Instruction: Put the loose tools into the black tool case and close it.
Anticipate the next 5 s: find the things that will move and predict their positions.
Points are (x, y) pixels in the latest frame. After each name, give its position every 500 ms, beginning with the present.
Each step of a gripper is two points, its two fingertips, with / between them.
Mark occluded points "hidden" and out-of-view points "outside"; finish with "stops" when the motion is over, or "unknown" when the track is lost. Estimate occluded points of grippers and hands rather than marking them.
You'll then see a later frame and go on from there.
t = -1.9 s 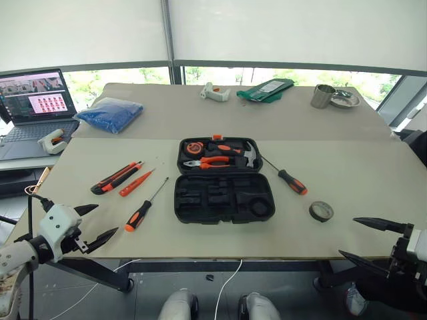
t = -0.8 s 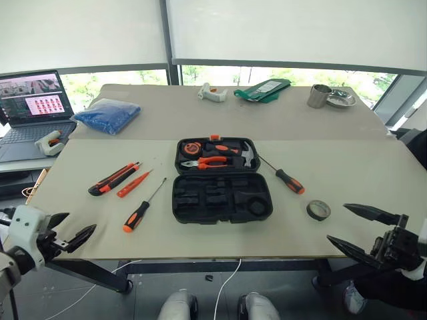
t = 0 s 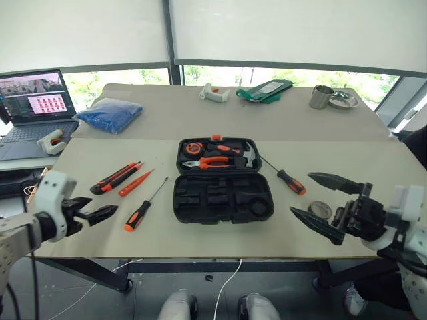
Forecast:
black tool case: (223, 181) (223, 181) (223, 181) (219, 181) (221, 180) (222, 179) (222, 177) (222, 177) stops
black and orange screwdriver: (145, 206) (145, 206) (151, 173) (198, 175) (208, 179) (209, 178) (210, 178) (209, 177) (205, 178) stops
black and orange screwdriver: (285, 176) (285, 176) (285, 176) (281, 174) (283, 175) (284, 175) (284, 175) (283, 174) (279, 173) (276, 173) (280, 174)
orange and black utility knife: (116, 178) (116, 178) (116, 178) (110, 179) (114, 177) (115, 177) (116, 177) (116, 177) (111, 179) stops
roll of black tape: (320, 211) (320, 211) (320, 211) (317, 209) (319, 209) (320, 209) (320, 209) (319, 208) (314, 205) (312, 205) (317, 207)
left gripper: (93, 199)/(118, 206) (148, 202)/(152, 211) (155, 173)/(155, 180) (198, 171)/(200, 177) (207, 175)/(209, 179) (208, 175)/(211, 179) (211, 174)/(212, 178) (207, 174)/(209, 181) (181, 176)/(187, 193) (166, 175)/(175, 200) (175, 167)/(186, 194)
right gripper: (308, 174)/(290, 207) (300, 177)/(287, 212) (307, 178)/(294, 213) (307, 176)/(295, 208) (310, 179)/(296, 209) (310, 180)/(297, 210) (311, 180)/(296, 209) (317, 181)/(300, 208) (342, 185)/(319, 204) (344, 176)/(319, 191) (298, 174)/(286, 183)

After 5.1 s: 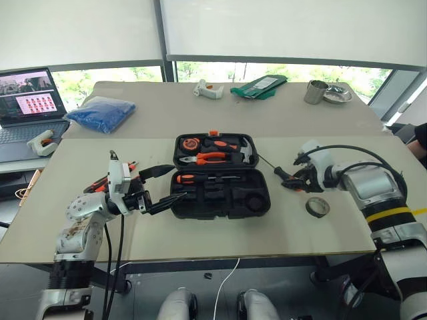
black tool case: (220, 177) (218, 177) (213, 177) (213, 177) (213, 177) (212, 177) (211, 177) (209, 177) (208, 177) (212, 177) (213, 177)
black and orange screwdriver: (206, 179) (205, 179) (199, 179) (199, 179) (199, 179) (199, 179) (198, 179) (195, 179) (195, 179) (199, 179) (201, 179)
black and orange screwdriver: (281, 174) (293, 157) (225, 177) (225, 180) (224, 182) (221, 182) (219, 183) (217, 183) (217, 183) (221, 183) (223, 183)
orange voltage tester pen: (130, 183) (129, 184) (123, 185) (123, 185) (123, 185) (123, 185) (123, 185) (120, 185) (120, 186) (125, 185) (128, 185)
orange and black utility knife: (110, 179) (109, 179) (102, 182) (102, 182) (102, 182) (102, 182) (102, 182) (99, 183) (99, 183) (105, 181) (107, 180)
roll of black tape: (318, 207) (316, 206) (310, 203) (310, 203) (310, 203) hidden hidden hidden hidden (309, 205) (309, 205)
left gripper: (175, 166)/(187, 193) (173, 165)/(186, 191) (152, 183)/(165, 206) (155, 180)/(169, 203) (159, 177)/(173, 201) (165, 180)/(179, 204) (166, 181)/(180, 204) (164, 179)/(179, 202) (142, 184)/(159, 204) (88, 200)/(111, 213) (90, 193)/(111, 204)
right gripper: (290, 177)/(281, 184) (306, 165)/(300, 172) (244, 173)/(242, 183) (242, 176)/(239, 184) (239, 179)/(236, 185) (224, 180)/(221, 185) (214, 179)/(212, 183) (207, 177)/(205, 180) (220, 177)/(215, 186) (260, 177)/(248, 200) (275, 170)/(261, 200)

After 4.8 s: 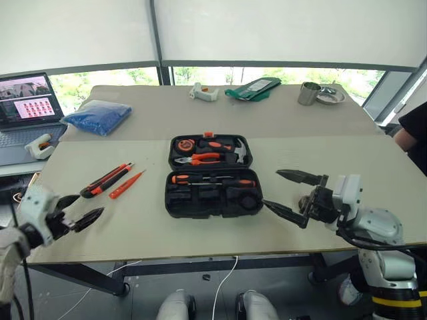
orange voltage tester pen: (127, 185) (131, 186) (135, 187) (173, 193) (197, 192) stops
left gripper: (81, 195)/(104, 207) (105, 190)/(121, 199) (129, 184)/(137, 190) (170, 186)/(175, 194) (191, 187)/(195, 195) (193, 184)/(196, 190) (198, 178)/(199, 182) (200, 176)/(201, 179) (198, 179)/(200, 182) (178, 181)/(183, 185) (133, 179)/(146, 185)
right gripper: (276, 171)/(262, 200) (273, 169)/(259, 199) (271, 166)/(257, 198) (279, 168)/(266, 200) (285, 173)/(274, 205) (284, 176)/(273, 207) (283, 176)/(273, 207) (282, 178)/(272, 209) (283, 181)/(274, 211) (283, 181)/(272, 211) (277, 178)/(265, 208)

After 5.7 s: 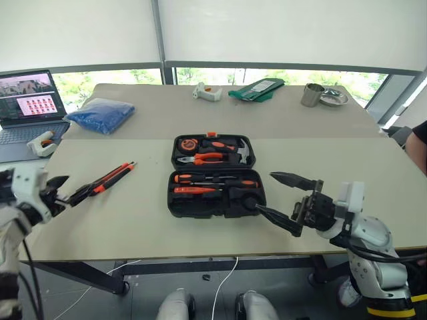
orange and black utility knife: (109, 179) (104, 180) (128, 185) (172, 193) (207, 200) (207, 202) (207, 205) stops
left gripper: (69, 176)/(94, 185) (104, 175)/(116, 181) (135, 181)/(140, 186) (172, 190)/(177, 198) (202, 197)/(207, 208) (210, 196)/(214, 204) (217, 194)/(220, 200) (220, 192)/(222, 196) (220, 193)/(222, 196) (220, 193)/(222, 197) (215, 199)/(216, 203)
right gripper: (270, 173)/(255, 205) (274, 177)/(259, 208) (282, 183)/(268, 215) (290, 188)/(279, 222) (298, 191)/(288, 227) (298, 188)/(288, 223) (299, 185)/(287, 219) (300, 186)/(286, 219) (299, 187)/(285, 220) stops

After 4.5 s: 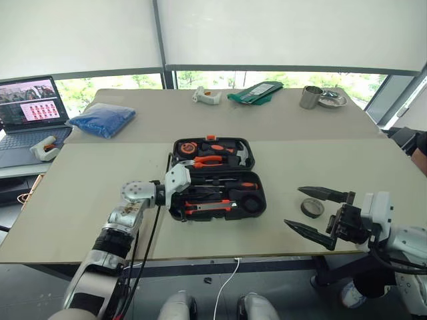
roll of black tape: (312, 208) (312, 208) (312, 208) (309, 205) (310, 205) (313, 206) (288, 201) (253, 200) (251, 203) (252, 204) (254, 208)
left gripper: (220, 193)/(222, 197) (215, 199)/(216, 203) (213, 207)/(214, 211) (166, 195)/(169, 221) (167, 192)/(172, 224) (180, 192)/(185, 226) (175, 198)/(180, 231) (174, 197)/(180, 230) (165, 185)/(173, 207) (155, 173)/(162, 179) (167, 177)/(170, 182)
right gripper: (298, 189)/(284, 220) (298, 189)/(284, 221) (312, 192)/(297, 222) (357, 226)/(334, 245) (337, 215)/(321, 232) (311, 206)/(305, 216) (285, 203)/(280, 209) (250, 198)/(245, 210) (259, 187)/(254, 204) (269, 174)/(263, 186) (257, 171)/(254, 178)

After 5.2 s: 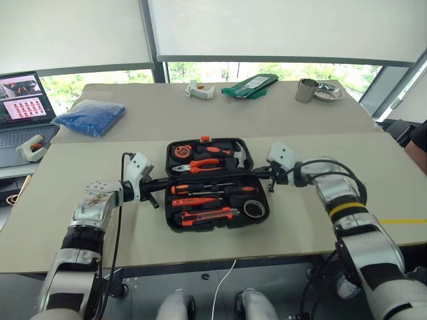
black tool case: (216, 186) (219, 201) (219, 203) (219, 203) (220, 195) (225, 185) (233, 210) (234, 222) (231, 215) (220, 199) (213, 191)
black and orange screwdriver: (202, 187) (205, 201) (205, 204) (205, 203) (207, 197) (210, 192) (215, 202) hidden hidden hidden hidden
black and orange screwdriver: (225, 191) (229, 208) (230, 211) (230, 210) (231, 205) (235, 197) (240, 207) hidden hidden hidden hidden
orange voltage tester pen: (195, 201) (197, 217) (197, 219) (197, 218) (198, 212) (203, 207) (207, 217) hidden hidden hidden hidden
orange and black utility knife: (207, 217) (209, 235) (208, 238) (208, 237) (209, 230) (214, 224) (219, 235) hidden hidden hidden hidden
roll of black tape: (254, 209) (259, 229) (260, 233) (259, 233) (259, 227) (264, 218) (271, 229) hidden hidden hidden hidden
left gripper: (172, 179)/(173, 183) (172, 191)/(173, 196) (175, 184)/(177, 189) (180, 175)/(181, 178) (180, 171)/(181, 174) (177, 166)/(178, 170) (166, 183)/(172, 192) (161, 181)/(168, 193) (182, 179)/(183, 182) (180, 179)/(182, 182) (173, 177)/(175, 179)
right gripper: (252, 170)/(250, 175) (261, 187)/(258, 191) (258, 182)/(256, 187) (253, 175)/(252, 179) (255, 171)/(254, 175) (264, 163)/(262, 167) (296, 185)/(287, 197) (306, 218)/(295, 232) (276, 241)/(274, 244) (256, 207)/(255, 210) (254, 185)/(252, 188)

